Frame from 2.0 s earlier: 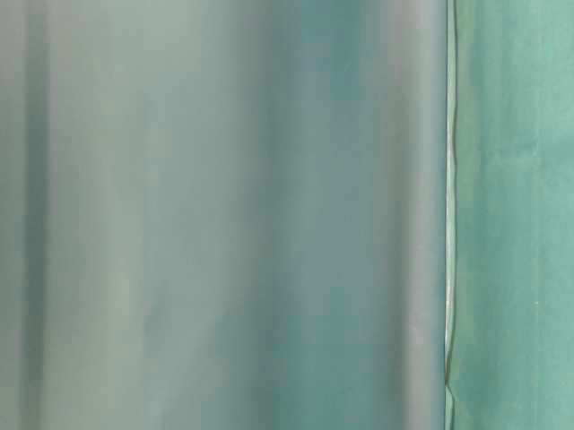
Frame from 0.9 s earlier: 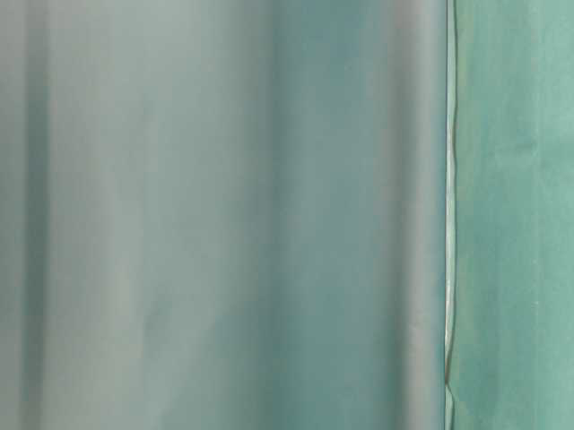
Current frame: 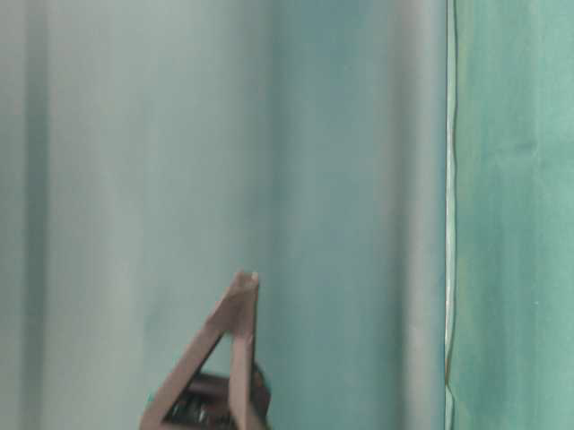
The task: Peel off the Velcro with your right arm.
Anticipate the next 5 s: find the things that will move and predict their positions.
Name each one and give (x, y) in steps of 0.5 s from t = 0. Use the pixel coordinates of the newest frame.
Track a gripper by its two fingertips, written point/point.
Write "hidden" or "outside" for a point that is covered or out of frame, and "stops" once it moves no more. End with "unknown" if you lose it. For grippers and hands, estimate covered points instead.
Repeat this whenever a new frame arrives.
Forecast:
black Velcro strap bundle: hidden hidden hidden hidden hidden hidden hidden (495, 196) (452, 191) (393, 212) (334, 246)
left gripper: (253, 274)/(243, 272) (317, 221)/(306, 216) (407, 208)/(396, 202) (473, 210)/(464, 204) (533, 214)/(528, 210) (572, 217)/(572, 216) (558, 216)/(557, 214) (519, 207)/(513, 202) (469, 200)/(463, 193) (407, 216)/(406, 214) (344, 243)/(350, 247)

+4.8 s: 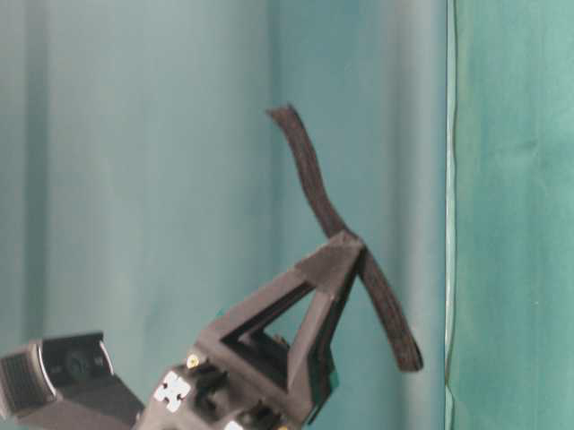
black Velcro strap bundle: (343, 239) (324, 254) (305, 269) (287, 283) (291, 286) stops
left gripper: (353, 237)/(359, 241) (331, 251)/(338, 255) (308, 266)/(316, 269) (287, 279)/(297, 282) (291, 281)/(301, 284) stops
right gripper: outside outside outside (215, 140)/(256, 126) (222, 157)/(266, 145) (225, 164)/(270, 153) (235, 162)/(283, 149) (240, 162)/(288, 148) (243, 172)/(294, 156) (242, 177)/(274, 164) (237, 173)/(248, 171)

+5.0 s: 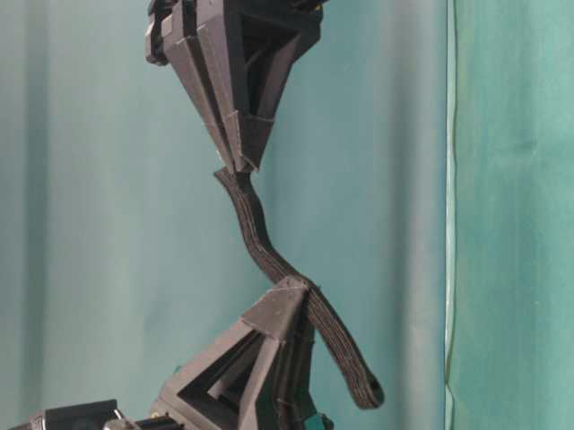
black Velcro strap bundle: (294, 287) (294, 287) (289, 284) (285, 282) (285, 282) (291, 284) (298, 289) (305, 294) (308, 296) (309, 295) (307, 289)
left gripper: (295, 281)/(305, 285) (295, 281)/(305, 285) (288, 277)/(298, 280) (283, 273)/(293, 277) stops
right gripper: (237, 173)/(248, 171) (237, 173)/(248, 171) (255, 199)/(266, 197) (273, 226)/(284, 224) (295, 260)/(307, 257) (339, 290)/(351, 286) (387, 315)/(401, 310) (435, 340)/(450, 335) (465, 338)/(481, 331) (481, 327)/(497, 318) (474, 301)/(491, 290)

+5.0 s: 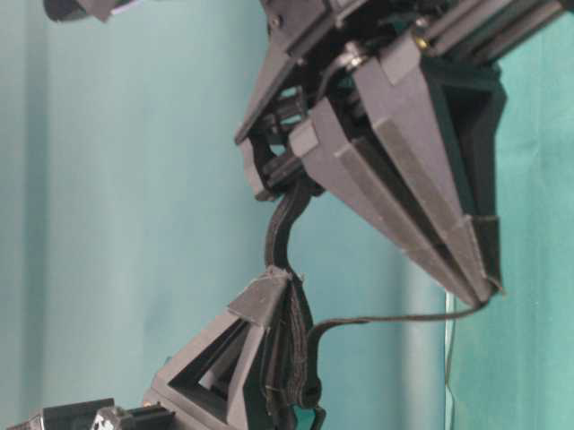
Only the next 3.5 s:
black Velcro strap bundle: (307, 289) (311, 280) (314, 274) (316, 273) (314, 283) (317, 288) (323, 291) (326, 292)
left gripper: (279, 271)/(290, 275) (285, 274)/(296, 278) (290, 278)/(301, 281) (294, 280)/(304, 285) (298, 292)/(308, 297) (306, 301)/(316, 306) (312, 304)/(322, 308) (316, 305)/(326, 310)
right gripper: (476, 305)/(491, 295) (437, 238)/(489, 208) (409, 186)/(486, 143) (406, 165)/(478, 122) (340, 147)/(393, 116) (297, 109)/(328, 92) (298, 101)/(324, 86) (300, 97)/(324, 83)

